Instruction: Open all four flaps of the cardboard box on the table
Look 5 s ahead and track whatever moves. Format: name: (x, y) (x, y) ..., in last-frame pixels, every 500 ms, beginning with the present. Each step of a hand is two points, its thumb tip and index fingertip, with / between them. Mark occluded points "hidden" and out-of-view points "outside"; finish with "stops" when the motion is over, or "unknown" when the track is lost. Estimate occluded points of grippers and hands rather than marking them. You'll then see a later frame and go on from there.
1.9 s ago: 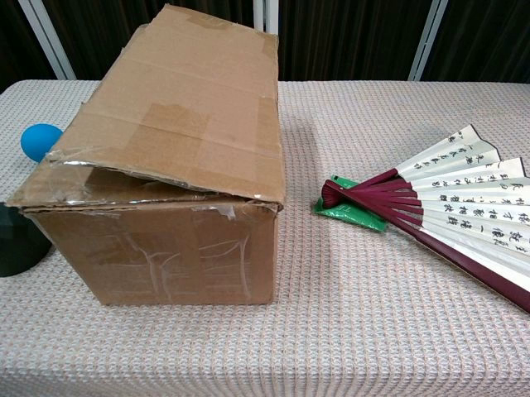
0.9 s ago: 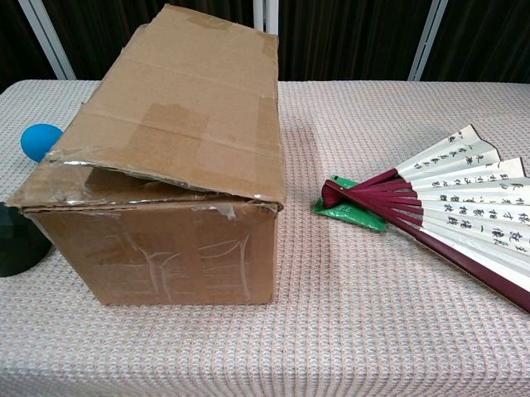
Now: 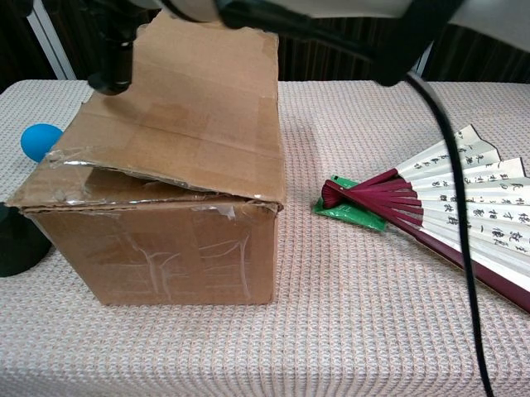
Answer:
brown cardboard box: (168, 165) (169, 165) (175, 163) (182, 163) (200, 166) stops
left robot hand: outside outside outside outside outside outside (250, 77)/(319, 0) (264, 118)/(332, 50) (269, 99)/(306, 80) (265, 84)/(277, 100) (248, 86)/(258, 99)
right robot hand: (92, 81)/(51, 12) (65, 69)/(57, 55) (114, 58)/(104, 74) outside outside outside outside outside outside outside outside

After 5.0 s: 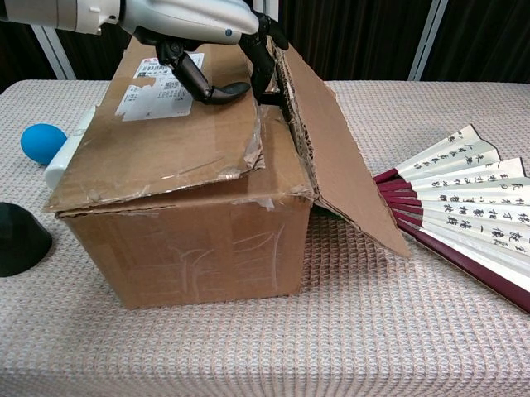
brown cardboard box: (200, 166) (200, 165) (197, 164) (186, 159) (193, 167) (194, 167) (194, 167) (192, 165) (190, 160) stops
left robot hand: (248, 86)/(258, 99) (218, 21)/(229, 34) outside outside outside (160, 69)/(215, 0) (180, 84)/(228, 0) (191, 67)/(230, 0) (189, 41)/(224, 0) outside outside

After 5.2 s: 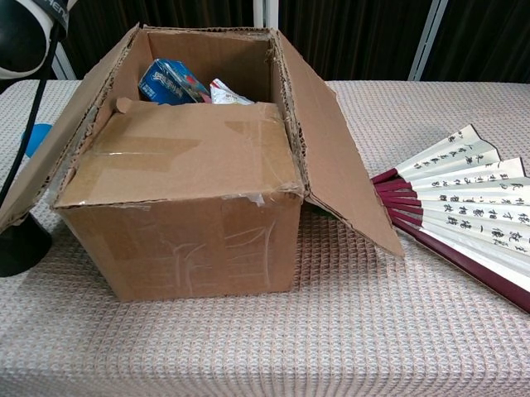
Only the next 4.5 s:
brown cardboard box: (190, 162) (190, 162) (190, 162) (190, 162) (190, 162) (190, 167) (187, 162) (189, 172) (195, 190) (195, 190)
left robot hand: outside outside outside (230, 36)/(222, 103) (229, 38)/(225, 100) (248, 0)/(248, 42) outside (236, 0)/(222, 55) outside outside

